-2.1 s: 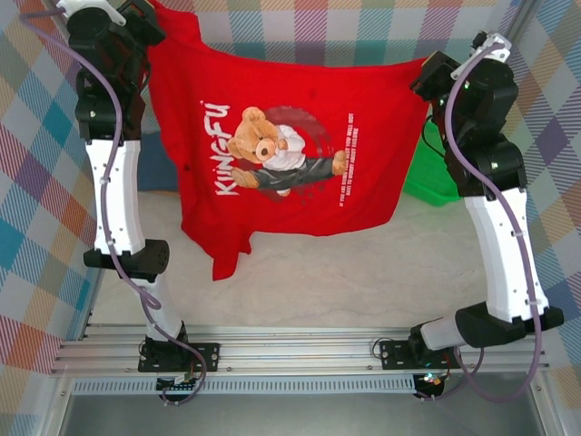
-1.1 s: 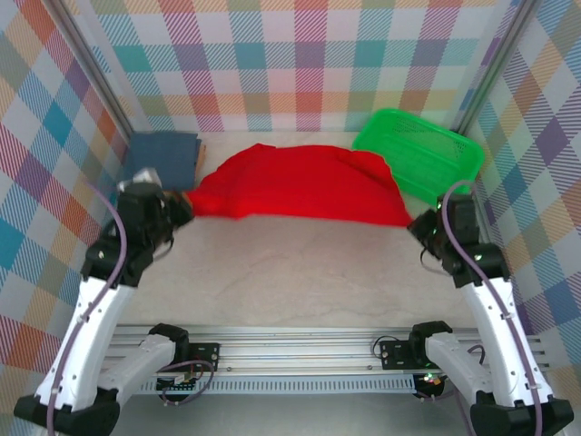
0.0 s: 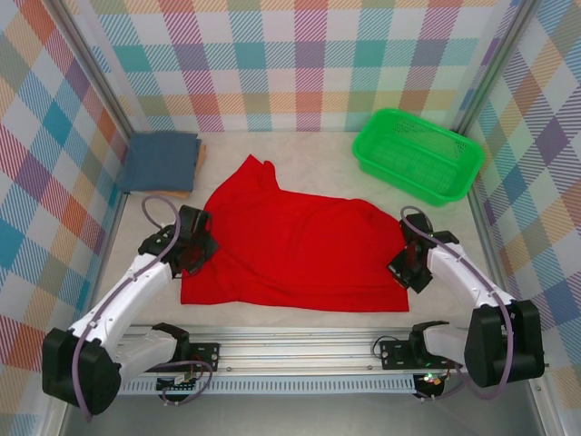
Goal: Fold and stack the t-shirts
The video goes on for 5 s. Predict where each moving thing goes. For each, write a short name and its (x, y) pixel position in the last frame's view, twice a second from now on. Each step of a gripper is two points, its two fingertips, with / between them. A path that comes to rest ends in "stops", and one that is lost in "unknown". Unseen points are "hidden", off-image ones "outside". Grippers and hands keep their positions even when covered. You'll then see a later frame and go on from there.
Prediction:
red t-shirt with bear print: (289, 248) (288, 238) (279, 194) (285, 217) (291, 243) (293, 239) (291, 234) (283, 228) (277, 227) (279, 242) (279, 247)
robot's left gripper: (206, 250)/(206, 250) (220, 213)/(220, 213) (160, 101)/(160, 101) (173, 259)/(173, 259) (166, 264)/(166, 264) (215, 215)/(215, 215) (229, 212)/(229, 212) (200, 220)/(200, 220) (187, 279)/(187, 279) (183, 311)/(183, 311) (183, 285)/(201, 269)
robot's right gripper: (400, 281)/(400, 281) (391, 250)/(391, 250) (428, 157)/(428, 157) (401, 281)/(401, 281) (396, 281)/(396, 281) (400, 279)/(400, 279) (387, 250)/(387, 250) (368, 213)/(368, 213) (394, 250)/(394, 250) (401, 288)/(402, 289) (390, 258)/(401, 266)

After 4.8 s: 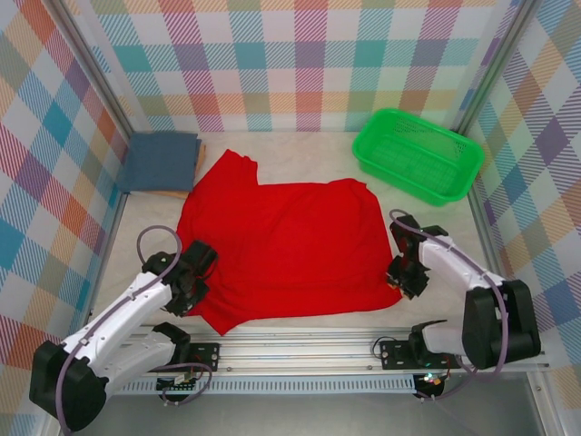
red t-shirt with bear print: (279, 246) (281, 247) (281, 226) (278, 217) stops
robot's left gripper: (184, 306)/(192, 299) (203, 244)/(213, 234) (221, 208)/(229, 201) (214, 189)/(228, 177) (175, 268)/(188, 253) (180, 277)/(189, 263) (194, 282)/(204, 267) (204, 303)/(212, 291) (213, 293)/(213, 293) (225, 299)/(225, 299) (237, 308)/(239, 304)
robot's right gripper: (396, 287)/(404, 293) (361, 237)/(366, 240) (354, 213)/(357, 216) (355, 197)/(362, 203) (380, 272)/(387, 281) (381, 289)/(387, 297) (381, 289)/(387, 295) (380, 284)/(385, 290) (379, 283)/(385, 289) (378, 271)/(384, 277) (381, 273)/(387, 278)

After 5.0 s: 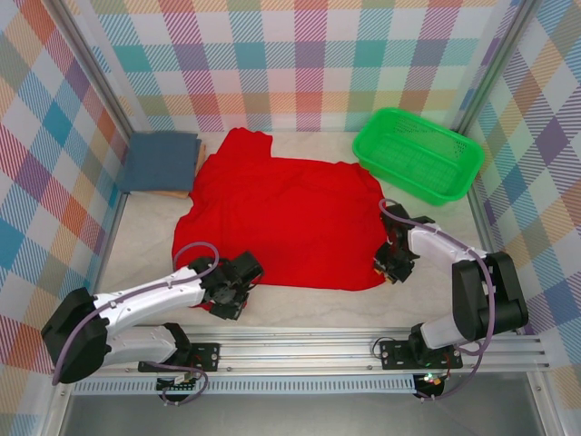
robot's left gripper: (237, 308)/(239, 303) (229, 280)/(233, 265) (200, 268)/(204, 260) (199, 233)/(205, 226) (189, 262)/(197, 254) (209, 290)/(216, 283) (207, 317)/(214, 309) (189, 318)/(200, 307) (194, 325)/(204, 313) (199, 316)/(199, 316) (190, 307)/(190, 307)
robot's right gripper: (381, 273)/(387, 278) (387, 269)/(393, 274) (364, 252)/(369, 256) (358, 237)/(363, 241) (369, 245)/(376, 250) (373, 262)/(378, 266) (381, 266)/(388, 271) (380, 273)/(391, 280) (383, 277)/(395, 285) (382, 280)/(394, 288) (383, 292)/(394, 301)

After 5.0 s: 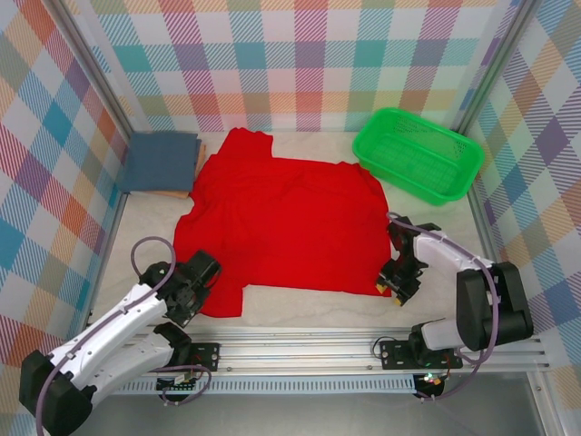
red t-shirt with bear print: (277, 224) (276, 224) (276, 224) (278, 236) (277, 240) (277, 234) (277, 228) (277, 223) stops
robot's left gripper: (190, 307)/(190, 307) (187, 300)/(187, 300) (169, 285)/(169, 285) (165, 293)/(165, 293) (187, 271)/(187, 271) (195, 241)/(195, 241) (194, 223)/(194, 223) (191, 212)/(191, 212) (189, 211)/(189, 211) (191, 208)/(191, 208) (193, 205)/(193, 205)
robot's right gripper: (383, 292)/(394, 301) (385, 293)/(385, 293) (386, 298)/(386, 298) (391, 313)/(391, 313) (387, 301)/(387, 301) (388, 285)/(388, 285) (387, 274)/(387, 274) (388, 262)/(388, 262) (387, 254)/(387, 254) (386, 250)/(386, 250) (386, 249)/(386, 249)

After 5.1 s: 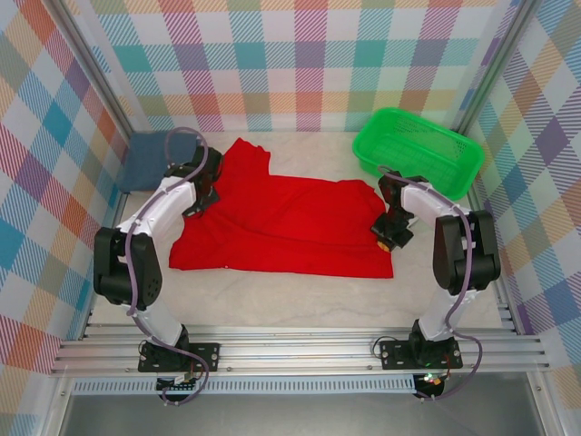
robot's left gripper: (194, 204)/(194, 204) (196, 200)/(196, 199) (196, 205)/(211, 197) (212, 246)/(222, 236) (220, 236)/(220, 236) (241, 206)/(241, 206) (252, 206)/(252, 206) (257, 207)/(261, 207) (207, 233)/(220, 225) (185, 256)/(191, 249) (195, 229)/(203, 220)
robot's right gripper: (385, 248)/(385, 248) (384, 244)/(384, 245) (380, 233)/(390, 239) (373, 244)/(384, 251) (372, 242)/(382, 249) (371, 242)/(381, 248) (371, 243)/(380, 249) (368, 244)/(377, 251) (373, 261)/(379, 268) (375, 265)/(380, 269) (371, 238)/(379, 244)

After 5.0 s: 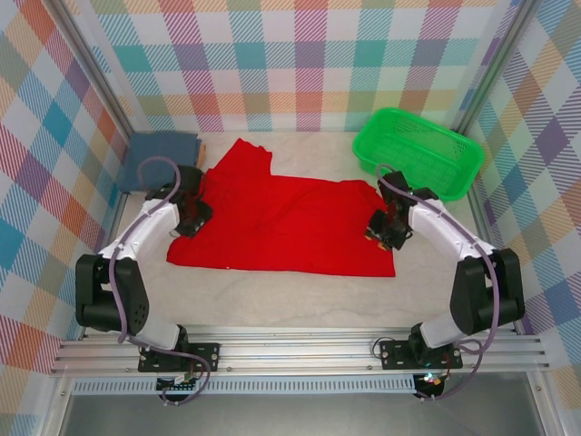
red t-shirt with bear print: (278, 221) (275, 242) (273, 253) (272, 257) stops
robot's left gripper: (194, 229)/(202, 220) (204, 253)/(211, 246) (189, 286)/(196, 277) (200, 225)/(208, 217) (202, 224)/(211, 216) (203, 223)/(211, 217) (204, 223)/(213, 216) (203, 202)/(212, 193) (206, 198)/(215, 190) (206, 192)/(215, 184) (213, 173)/(224, 164)
robot's right gripper: (371, 239)/(379, 244) (368, 257)/(374, 261) (371, 280)/(380, 287) (376, 215)/(383, 223) (368, 212)/(374, 219) (375, 207)/(375, 207) (378, 198)/(385, 204) (374, 198)/(379, 202) (372, 204)/(375, 206) (371, 199)/(375, 201) (370, 204)/(373, 206)

